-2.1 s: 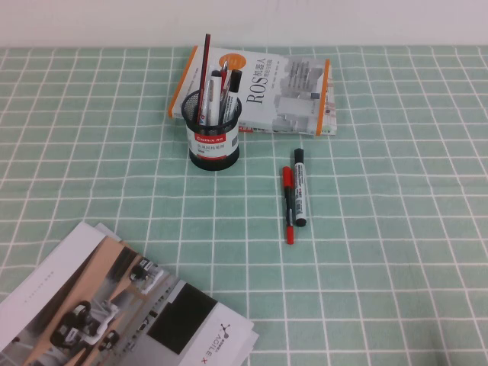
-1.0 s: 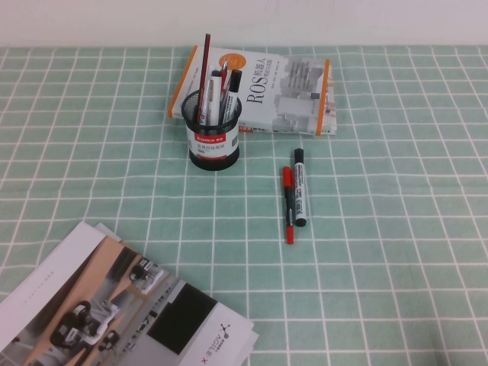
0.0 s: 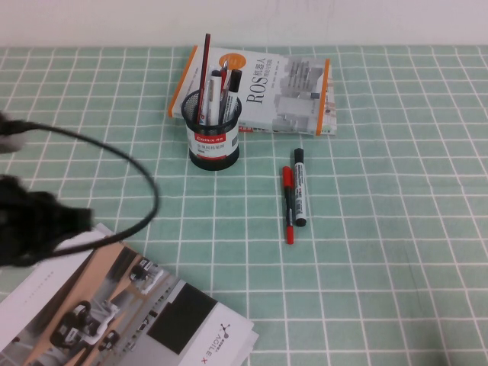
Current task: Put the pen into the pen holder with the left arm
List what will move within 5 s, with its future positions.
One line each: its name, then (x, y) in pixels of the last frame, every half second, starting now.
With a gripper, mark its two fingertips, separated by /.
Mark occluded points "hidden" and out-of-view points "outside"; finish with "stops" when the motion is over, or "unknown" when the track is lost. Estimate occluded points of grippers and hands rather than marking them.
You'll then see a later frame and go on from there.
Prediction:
red and black pen: (288, 205) (288, 205) (288, 205) (288, 205) (286, 205) (279, 209) (273, 200) (264, 124) (214, 47) (208, 61) (201, 75)
white marker with black cap: (300, 188) (300, 188) (300, 188) (303, 188) (305, 188) (312, 189) (328, 192) (341, 194) stops
robot's left gripper: (78, 222)/(78, 222) (225, 197)/(225, 197) (274, 196)/(281, 198) (278, 195)/(298, 199) (273, 202)/(292, 206) (267, 217)/(277, 220) (265, 221)/(268, 222) (264, 144)/(268, 146) (196, 56)/(200, 57) (197, 78)/(200, 79) (200, 94)/(203, 95)

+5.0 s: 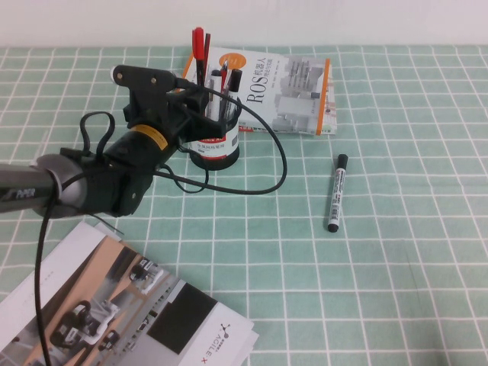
red and black pen: (201, 75) (199, 89) (196, 104) (194, 116) stops
robot's left gripper: (200, 94)/(203, 95) (197, 101)/(206, 102) (176, 89)/(194, 92) (144, 112)/(145, 112) (103, 189)/(103, 189) (78, 200)/(78, 200) outside outside outside stops

